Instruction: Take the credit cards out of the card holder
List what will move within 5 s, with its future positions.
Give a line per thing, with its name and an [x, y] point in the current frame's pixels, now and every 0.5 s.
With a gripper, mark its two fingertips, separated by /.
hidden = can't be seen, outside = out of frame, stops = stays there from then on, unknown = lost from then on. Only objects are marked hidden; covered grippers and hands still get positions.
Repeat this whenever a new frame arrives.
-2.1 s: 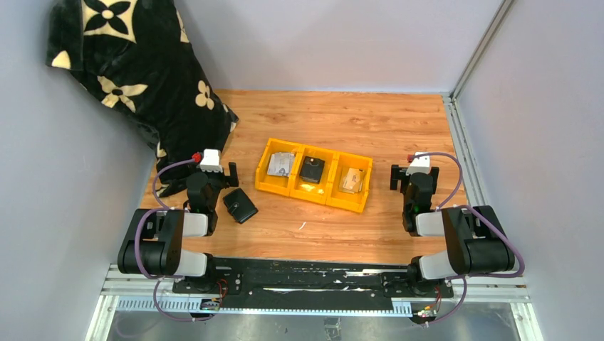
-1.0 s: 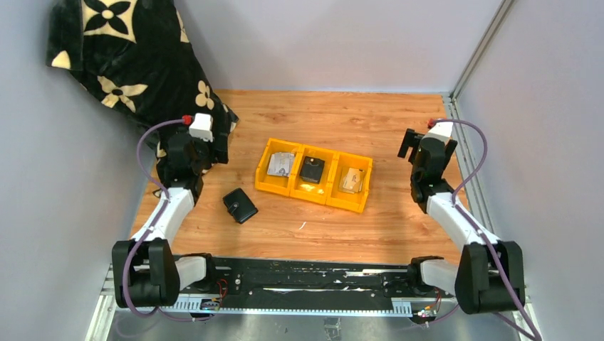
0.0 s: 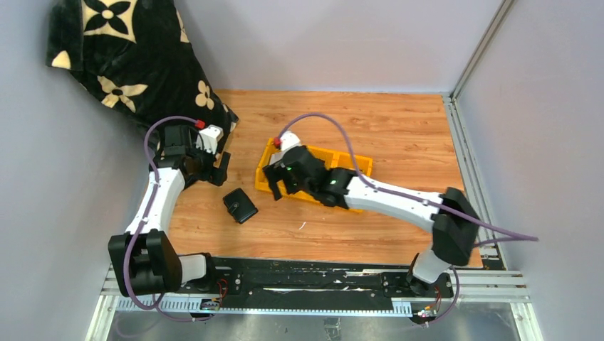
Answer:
robot's left gripper: [203, 167]/[226, 176] [197, 169]/[219, 177] [191, 168]/[213, 173] [190, 167]/[214, 170] [197, 171]/[220, 172] [206, 170]/[229, 179] [204, 172]/[225, 185] [202, 170]/[223, 184] stops
robot's right gripper: [270, 185]/[293, 171] [234, 217]/[253, 198] [232, 217]/[251, 199] [244, 217]/[258, 205] [242, 205]/[253, 197] [249, 201]/[266, 188] [264, 227]/[286, 213] [255, 225]/[275, 211] [264, 227]/[278, 217] [271, 231]/[281, 224] [266, 227]/[278, 218]

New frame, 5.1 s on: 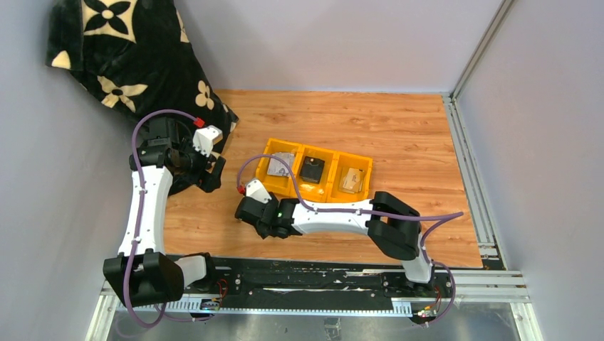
black card holder: hidden hidden hidden hidden hidden hidden [254, 178] [253, 170] [250, 160] [243, 148] [254, 152]
robot's left gripper: [199, 169]/[221, 184] [199, 169]/[221, 184] [199, 169]/[221, 184] [199, 169]/[221, 184] [218, 185]/[238, 194] [232, 182]/[249, 186] [242, 173]/[254, 174] [248, 171]/[249, 171] [240, 162]/[241, 162] [237, 151]/[237, 151] [245, 158]/[246, 158]
robot's right gripper: [264, 226]/[276, 217] [267, 220]/[277, 214] [266, 223]/[277, 216] [269, 223]/[270, 222] [270, 221]/[271, 221] [263, 198]/[264, 198] [260, 175]/[261, 174] [258, 168]/[259, 167] [267, 174]/[268, 173] [263, 171]/[285, 160] [262, 178]/[273, 168]

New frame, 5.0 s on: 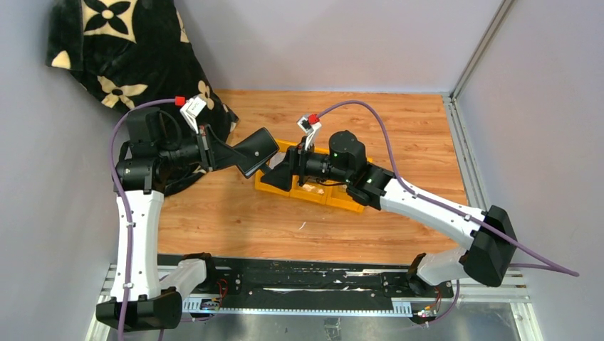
black card holder: [255, 153] [258, 154] [257, 153] [257, 152] [258, 153] [263, 146] [260, 148] [246, 163] [243, 165] [241, 164] [244, 170]
robot's left gripper: [245, 158]/[246, 158] [246, 161]/[246, 161] [246, 160]/[246, 160] [245, 159]/[246, 159] [246, 160]/[246, 160] [239, 156]/[250, 165] [225, 156]/[245, 177] [217, 154]/[240, 178] [224, 158]/[246, 183] [224, 158]/[247, 179] [220, 160]/[243, 182]
robot's right gripper: [262, 178]/[273, 169] [264, 171]/[270, 165] [263, 171]/[265, 166] [262, 165]/[262, 163] [262, 165]/[262, 164] [266, 160]/[266, 160] [260, 161]/[260, 161] [255, 174]/[255, 174] [254, 175]/[254, 175] [251, 176]/[251, 176] [256, 180]/[256, 180]

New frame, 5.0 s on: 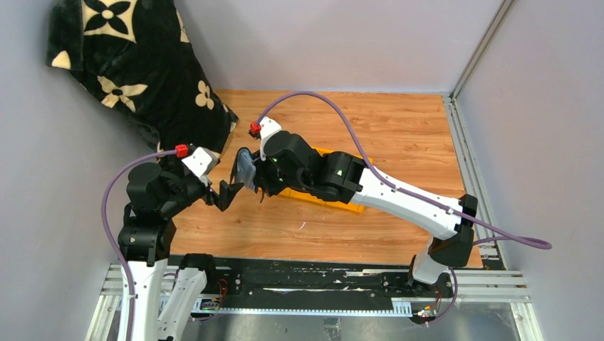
black card holder: [244, 170] [241, 168] [246, 175] [248, 179] [250, 180] [255, 183] [256, 183] [256, 184] [258, 184] [258, 184] [253, 188]
robot's left gripper: [220, 160]/[243, 183] [211, 154]/[237, 171] [223, 162]/[232, 169] [225, 163]/[239, 176] [233, 174]/[233, 175] [242, 179]/[242, 179] [244, 181]/[244, 181] [248, 184]/[248, 184] [250, 189]/[250, 189] [248, 184]/[250, 189] [242, 182]/[253, 199]
robot's right gripper: [256, 180]/[256, 180] [259, 181]/[259, 181] [263, 192]/[263, 192] [262, 194]/[262, 194] [266, 193]/[272, 186] [275, 195]/[278, 184] [274, 193]/[277, 182] [279, 193]/[281, 187] [279, 189]/[281, 184] [273, 187]/[274, 185] [262, 192]/[263, 190]

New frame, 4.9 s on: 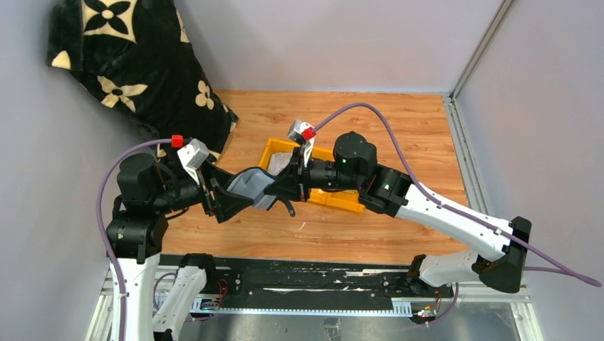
black card holder: [255, 187] [248, 188] [252, 187] [253, 190] [250, 193] [251, 191] [249, 194] [239, 176] [219, 177] [236, 182] [256, 190]
robot's left gripper: [241, 180]/[253, 200] [250, 194]/[251, 197] [253, 195]/[253, 198] [252, 201]/[252, 203] [251, 204]/[251, 206] [251, 204]/[251, 205] [249, 205]/[249, 207] [241, 180]/[253, 205] [220, 168]/[245, 192] [222, 172]/[236, 185] [243, 183]/[249, 195]
robot's right gripper: [264, 190]/[265, 188] [262, 194]/[263, 191] [266, 204]/[266, 193] [272, 212]/[271, 204] [269, 207]/[269, 204] [269, 207]/[269, 203] [266, 206]/[265, 199] [256, 188]/[257, 186] [242, 182]/[245, 180] [262, 191]/[264, 189] [269, 198]/[271, 195]

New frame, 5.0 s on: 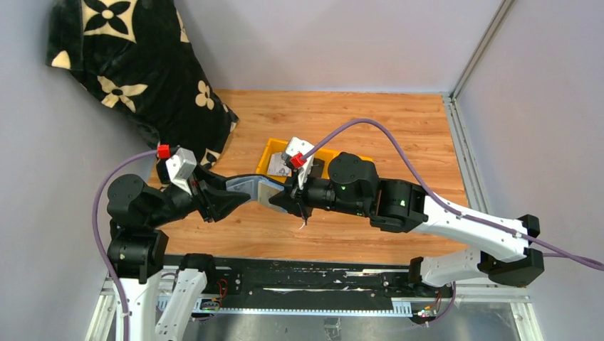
black card holder: [257, 190] [259, 192] [261, 193] [261, 194] [261, 194] [262, 194] [262, 193] [258, 188] [246, 173] [247, 172] [253, 172]
robot's left gripper: [244, 184]/[250, 195] [249, 190]/[252, 204] [251, 193]/[251, 195] [245, 181]/[248, 190] [243, 183]/[252, 205] [245, 192]/[249, 200] [249, 199]/[250, 201] [250, 188]/[250, 188] [243, 172]/[243, 172] [248, 171]/[248, 171] [252, 173]/[252, 173]
robot's right gripper: [269, 199]/[271, 196] [272, 200]/[272, 198] [275, 200]/[275, 197] [276, 200]/[276, 198] [276, 201]/[276, 198] [274, 201]/[274, 199] [274, 204]/[274, 202] [282, 196]/[283, 182] [297, 164]/[304, 152] [277, 174]/[279, 168] [268, 180]/[267, 176]

